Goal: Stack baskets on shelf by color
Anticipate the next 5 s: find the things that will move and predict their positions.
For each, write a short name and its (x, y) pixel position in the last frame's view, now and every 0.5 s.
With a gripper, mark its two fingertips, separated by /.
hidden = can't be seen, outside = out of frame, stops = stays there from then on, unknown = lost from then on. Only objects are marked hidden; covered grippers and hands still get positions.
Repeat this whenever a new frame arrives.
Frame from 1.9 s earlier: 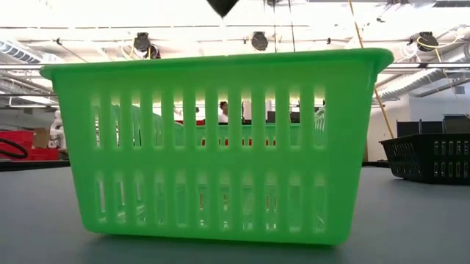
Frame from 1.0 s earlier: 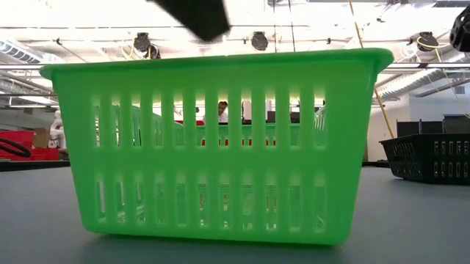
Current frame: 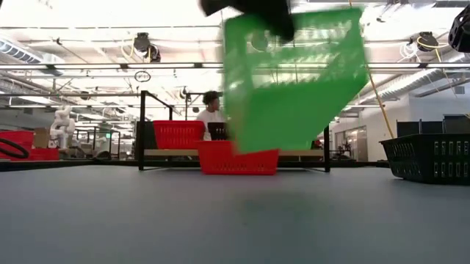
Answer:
green plastic basket: (291, 78) (287, 85) (284, 92) (281, 99) (283, 108) (284, 116) (284, 120) (284, 120) (285, 127) (286, 133) (286, 133)
left gripper: (288, 40)/(290, 37) (286, 59)/(289, 56) (285, 77)/(287, 74) (284, 93)/(286, 90) (284, 97)/(285, 95) (285, 102)/(284, 99) (284, 105)/(284, 102) (282, 107)/(284, 106) (285, 110)/(286, 108) (290, 110)/(291, 108) (274, 117)/(276, 115)

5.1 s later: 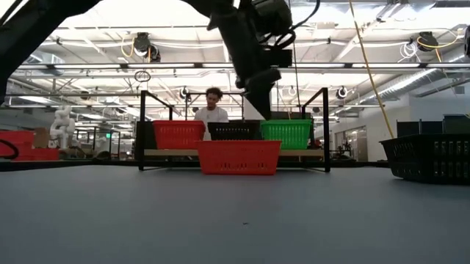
red plastic basket: (239, 157) (239, 157) (239, 157) (239, 157) (236, 156) (237, 144) (227, 109) (206, 65) (202, 76) (186, 104) (181, 118)
left gripper: (267, 120)/(269, 118) (298, 98)/(301, 95) (290, 109)/(301, 105) (274, 141)/(294, 138) (276, 150)/(284, 150) (274, 131)/(278, 131) (254, 89)/(257, 87) (220, 49)/(223, 46) (210, 69)/(213, 68) (191, 98)/(194, 95) (185, 112)/(187, 109)

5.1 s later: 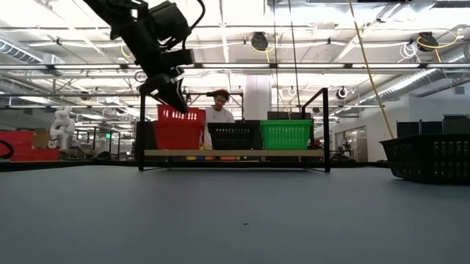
red plastic basket: (181, 121) (181, 126) (182, 131) stops
black plastic basket: (432, 158) (432, 158) (432, 158) (432, 158) (432, 158) (432, 158) (435, 158) (439, 158) (445, 158) (449, 154) (435, 141)
left gripper: (184, 114)/(187, 111) (189, 111)/(191, 108) (193, 108)/(196, 105) (243, 55)/(245, 51) (311, 37)/(314, 31) (390, 90)/(395, 79) (398, 130)/(407, 120) (398, 141)/(403, 130) (404, 152)/(408, 142) (428, 159)/(430, 148) (422, 151)/(426, 141)

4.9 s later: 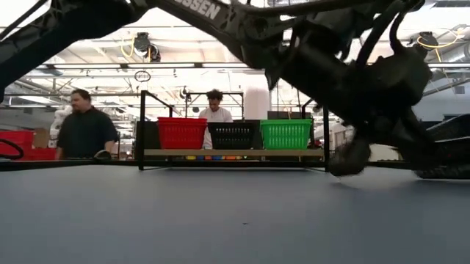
black plastic basket: (448, 149) (385, 107) (322, 66) (262, 58) (233, 96) (229, 113) (229, 123) (229, 131) stops
left gripper: (435, 163)/(438, 152) (373, 105)/(376, 98) (311, 47)/(314, 43) (256, 42)/(259, 39) (232, 83)/(235, 82) (228, 100)/(231, 99) (227, 109)/(231, 107) (225, 116)/(230, 114) (303, 78)/(305, 76) outside outside

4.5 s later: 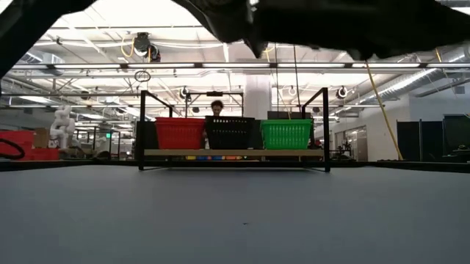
green plastic basket: hidden hidden hidden hidden hidden hidden hidden hidden (410, 119) (430, 155) (438, 156)

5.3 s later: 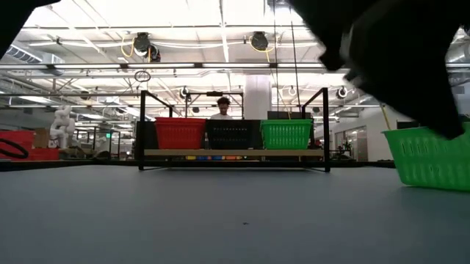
green plastic basket: (443, 156) (443, 156) (436, 149) (431, 156) (430, 155) (432, 155) (427, 149) (377, 107) (303, 45) (294, 80) (286, 109)
left gripper: (451, 139)/(463, 132) outside (447, 141)/(454, 136) (461, 128)/(469, 123) outside (427, 136)/(436, 130) (419, 137)/(427, 132) (372, 90)/(377, 86) (302, 21)/(305, 19) (294, 63)/(297, 61) (287, 97)/(289, 95)

